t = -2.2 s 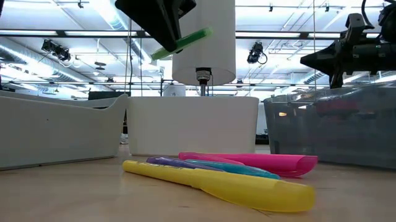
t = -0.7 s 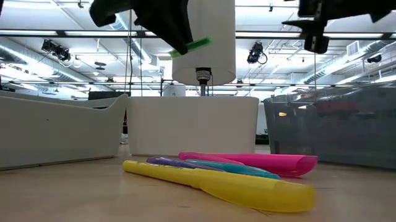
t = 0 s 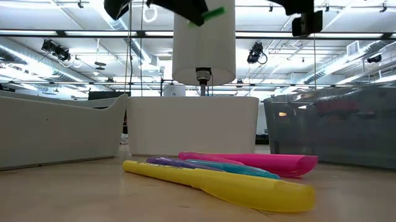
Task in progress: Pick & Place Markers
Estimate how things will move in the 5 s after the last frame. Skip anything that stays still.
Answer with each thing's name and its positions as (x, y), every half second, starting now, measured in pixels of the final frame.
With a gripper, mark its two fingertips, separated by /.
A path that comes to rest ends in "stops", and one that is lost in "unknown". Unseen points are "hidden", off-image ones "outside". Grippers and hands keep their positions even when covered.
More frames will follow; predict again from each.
green marker: (206, 17) hidden hidden hidden hidden hidden (329, 49) (345, 62) (357, 82) (357, 98) (351, 113)
robot's left gripper: (208, 12)/(205, 15) outside outside outside outside outside outside outside outside outside outside
robot's right gripper: outside outside outside outside outside outside (315, 27)/(315, 28) (360, 68)/(360, 68) (365, 77)/(366, 77) (364, 97)/(364, 97) (361, 117)/(362, 117)

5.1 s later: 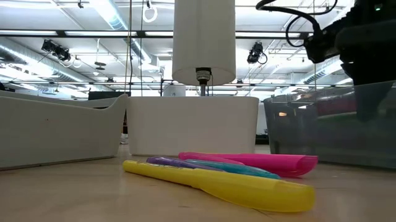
green marker: (350, 116) (358, 128) (359, 137) (358, 139) (360, 153) stops
robot's left gripper: outside outside outside outside outside outside outside (149, 23)/outside (151, 41)/(128, 17) (161, 46)/(137, 26) (189, 70)/(168, 57)
robot's right gripper: (360, 120)/(361, 120) (376, 135)/(376, 135) (373, 146)/(373, 146) (370, 146)/(370, 145) (368, 148)/(368, 142) (348, 101)/(347, 100) (306, 53)/(309, 55) (285, 5)/(291, 12) outside outside outside

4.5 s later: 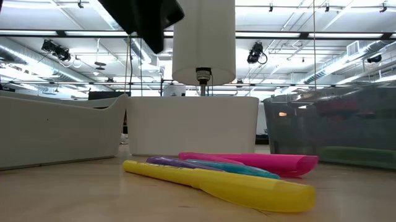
pink marker: (212, 161) (212, 161) (212, 161) (212, 161) (212, 161) (212, 161) (212, 161) (212, 161) (212, 161) (210, 161) (202, 160)
robot's left gripper: (161, 46)/(137, 26) (189, 70)/(168, 57) (214, 100)/(194, 96) (215, 120)/(192, 122) (203, 126)/(178, 127) (202, 126)/(178, 127) (202, 129)/(178, 130) (208, 141)/(182, 147) (225, 138)/(199, 145) (227, 146)/(208, 153) (220, 163)/(202, 171)

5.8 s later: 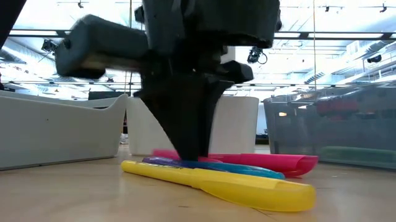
pink marker: (188, 158) (195, 88) (171, 56) (170, 46) (187, 25) hidden hidden hidden hidden hidden hidden
robot's left gripper: (199, 154)/(196, 155) (205, 82)/(202, 82) (182, 37)/(179, 36) (174, 41)/(170, 40) (196, 24)/(193, 25) outside outside outside outside outside outside

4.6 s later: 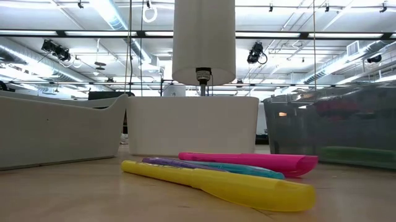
pink marker: hidden hidden hidden hidden hidden hidden (336, 40) (339, 39) (340, 38) (347, 71) (350, 119)
robot's right gripper: outside outside outside outside outside (315, 11)/(316, 13) (345, 34)/(346, 35) (373, 45)/(373, 46) (367, 42)/(368, 42) (375, 75)/(376, 75) (377, 131)/(377, 131)

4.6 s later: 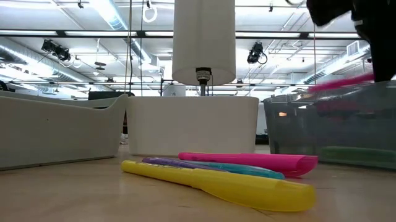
pink marker: (350, 82) (350, 128) (355, 141) (361, 156) stops
robot's left gripper: outside outside outside outside outside outside (140, 1)/outside (132, 18)/(108, 8) (105, 27)/(79, 17) (96, 26)/(72, 17) (151, 1)/outside
robot's right gripper: (381, 89)/(381, 88) (375, 138)/(375, 137) (386, 152)/(387, 150) (373, 125)/(375, 125) (321, 49)/(323, 58) outside outside outside outside outside outside

